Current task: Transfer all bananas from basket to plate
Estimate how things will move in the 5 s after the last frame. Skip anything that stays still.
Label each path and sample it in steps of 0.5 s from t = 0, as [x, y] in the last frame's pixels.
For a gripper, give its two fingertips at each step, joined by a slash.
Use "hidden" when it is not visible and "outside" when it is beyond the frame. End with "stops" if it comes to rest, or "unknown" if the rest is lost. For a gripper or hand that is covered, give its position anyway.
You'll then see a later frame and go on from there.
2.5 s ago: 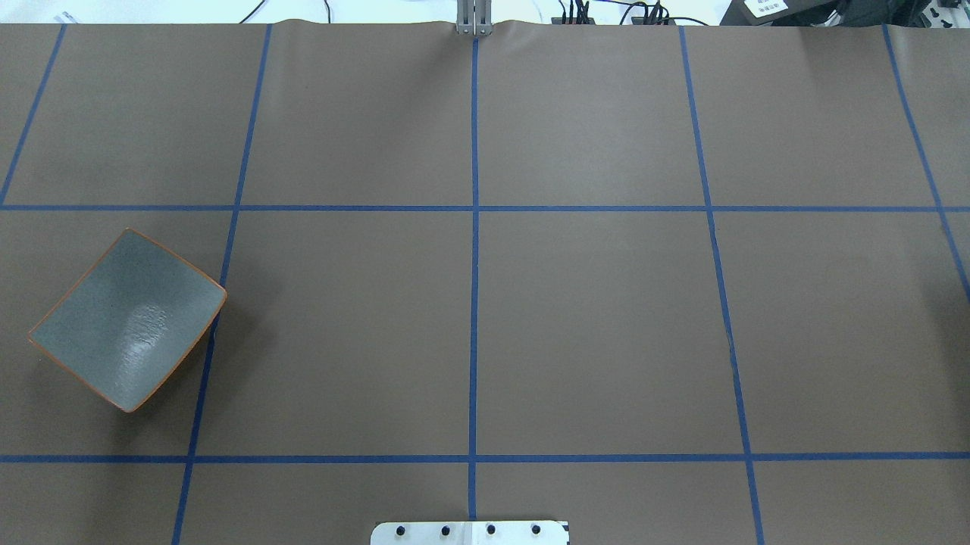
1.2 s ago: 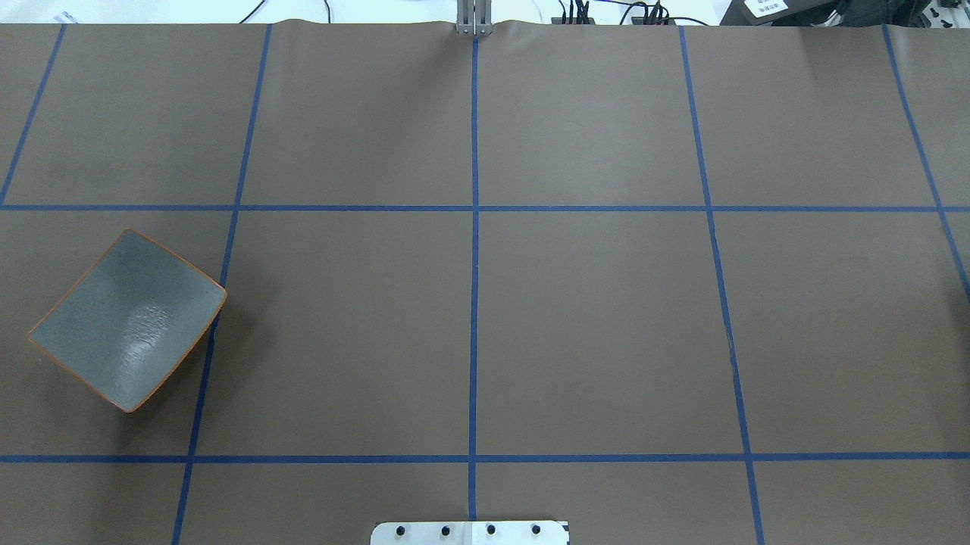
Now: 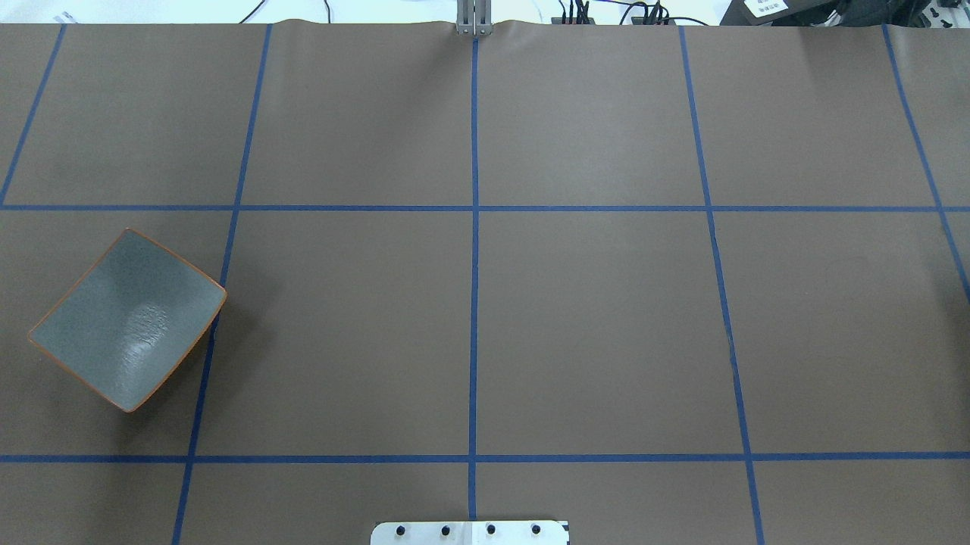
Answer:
yellow banana: hidden hidden [899, 144] [822, 155] [679, 176] [624, 193] [580, 210] [538, 197] [521, 220] [519, 233] [517, 237]
robot's left gripper: outside outside outside outside [55, 126]/[103, 97] [215, 147]/[252, 107] [319, 128]/[347, 72] [395, 157]/[413, 92] [418, 160]/[436, 96] [452, 166]/[474, 107] [481, 196]/[506, 141]
robot's right gripper: outside outside [955, 176]/outside [739, 175]/[763, 188] [663, 201]/[688, 215] [599, 237]/[625, 250] [559, 241]/[583, 250] [524, 228]/[549, 238] [515, 249]/[540, 261] [513, 262]/[539, 274] [511, 265]/[537, 278]

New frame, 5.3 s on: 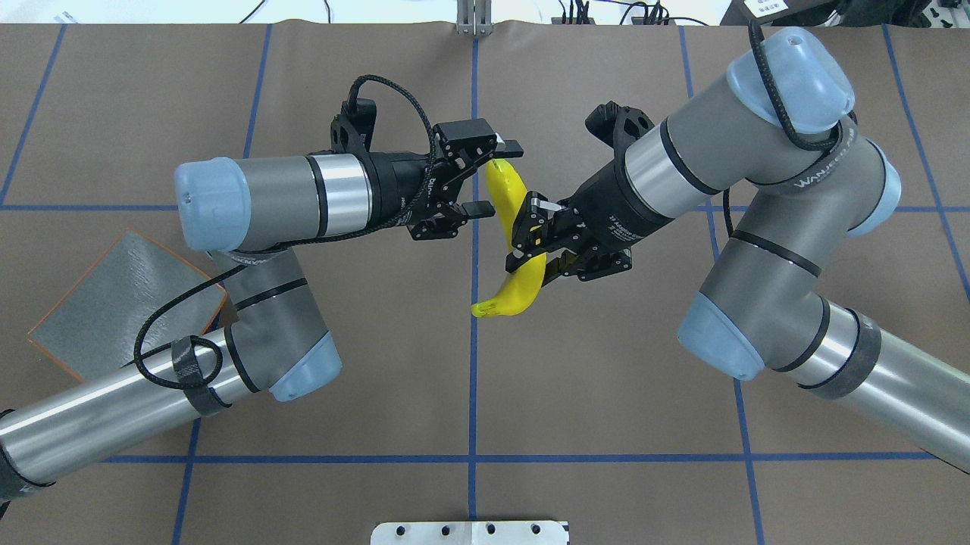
yellow banana: [517, 239] [517, 243] [517, 244] [518, 245] [535, 255] [534, 258] [499, 250] [402, 216] [318, 233] [233, 249] [166, 272]
robot's left gripper: [493, 204]/[518, 151] [502, 209]/[527, 161] [506, 213]/[530, 169] [517, 209]/[531, 184] [520, 210]/[533, 188] [516, 213]/[528, 192] [486, 220]/[499, 202] [388, 174]/[401, 156] [270, 196]/[286, 186] [198, 231]/[217, 226] [142, 249]/[164, 248]
robot's right gripper: [511, 267]/[537, 279] [512, 269]/[538, 281] [512, 269]/[538, 281] [513, 270]/[539, 282] [505, 265]/[549, 285] [506, 248]/[565, 278] [553, 199]/[611, 236] [655, 146]/[707, 184] [756, 127]/[811, 140] [821, 145]/[885, 142] [858, 147]/[923, 143]

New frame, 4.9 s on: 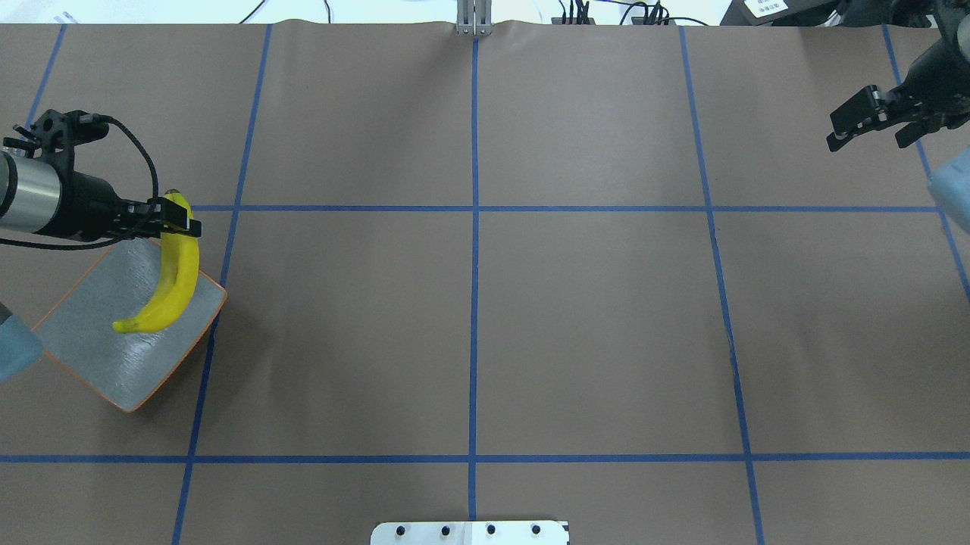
yellow banana: [173, 268] [126, 293] [128, 295] [141, 297] stops
robot's left gripper: [148, 245]/[170, 244] [130, 260]/[152, 259] [135, 260]/[160, 259] [117, 253]/[169, 251] [98, 201]/[151, 194] [103, 184]/[157, 176] [105, 183]/[159, 175] [110, 181]/[164, 173] stops
robot's right gripper: [853, 147]/[918, 143] [867, 150]/[932, 146] [869, 152]/[934, 148] [892, 152]/[957, 146] outside outside outside outside outside outside outside

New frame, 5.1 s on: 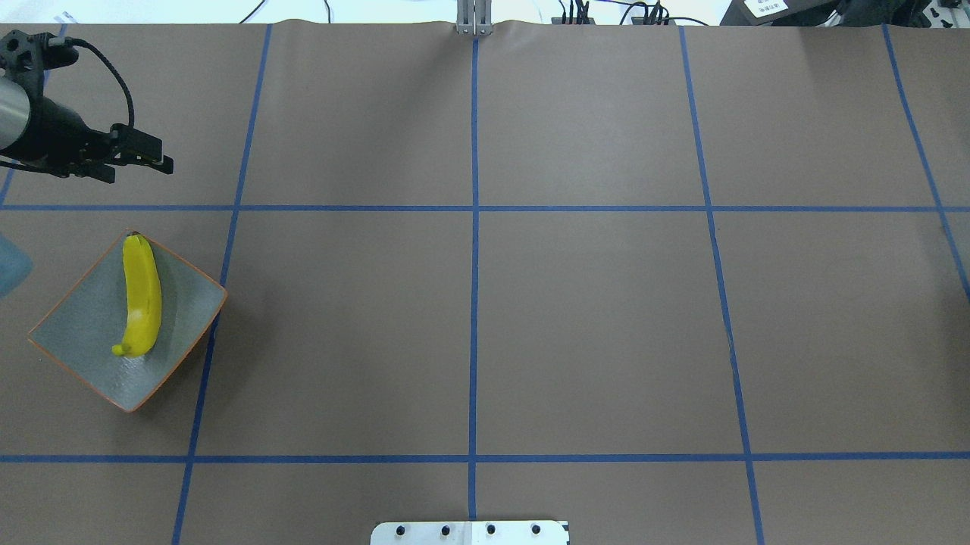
yellow banana: hidden hidden hidden hidden hidden [935, 122] [726, 140] [618, 178] [568, 214] [520, 241] [515, 247]
robot's left gripper: [116, 176]/[170, 168] [120, 173]/[174, 166] [120, 173]/[174, 165] [121, 173]/[175, 165] [120, 174]/[174, 167] [139, 161]/[192, 153] [242, 142]/[294, 128] [330, 158]/[380, 149] [391, 176]/[443, 171] [436, 205]/[491, 200] [459, 249]/[515, 248]
robot's right gripper: outside outside outside outside outside [934, 95]/[955, 95] [724, 111]/[745, 119] [620, 153]/[642, 162] [553, 189]/[576, 194] [519, 206]/[543, 208] [512, 207]/[537, 210]

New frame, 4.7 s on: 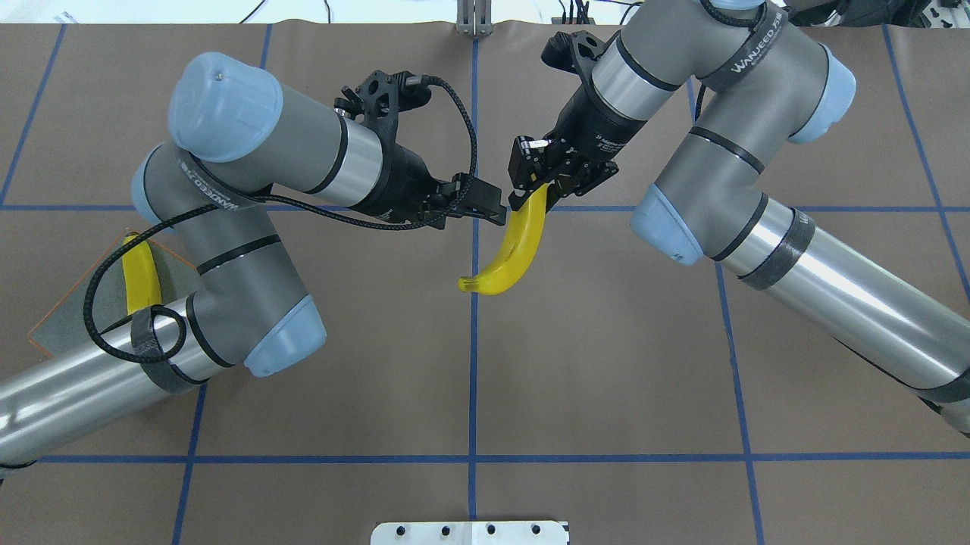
yellow banana: [515, 245] [515, 247] [514, 249] [513, 252] [512, 255] [513, 258] [518, 258] [519, 257] [514, 256] [451, 247] [334, 236]
robot's left gripper: [445, 218]/[500, 215] [463, 259]/[519, 258] [470, 264]/[526, 265] [479, 263]/[530, 263] [484, 265]/[534, 264] [500, 267]/[528, 267] [501, 273]/[527, 273] [500, 273]/[524, 273] [494, 273]/[516, 273] [441, 261]/[462, 260] [316, 251]/[335, 248]
robot's right gripper: [516, 207]/[540, 209] [512, 208]/[537, 210] [513, 211]/[538, 213] [514, 214]/[538, 216] [512, 218]/[537, 220] [512, 220]/[536, 222] [511, 224]/[539, 226] [501, 219]/[558, 226] [514, 201]/[572, 211] [568, 152]/[624, 170] [620, 113]/[674, 134]

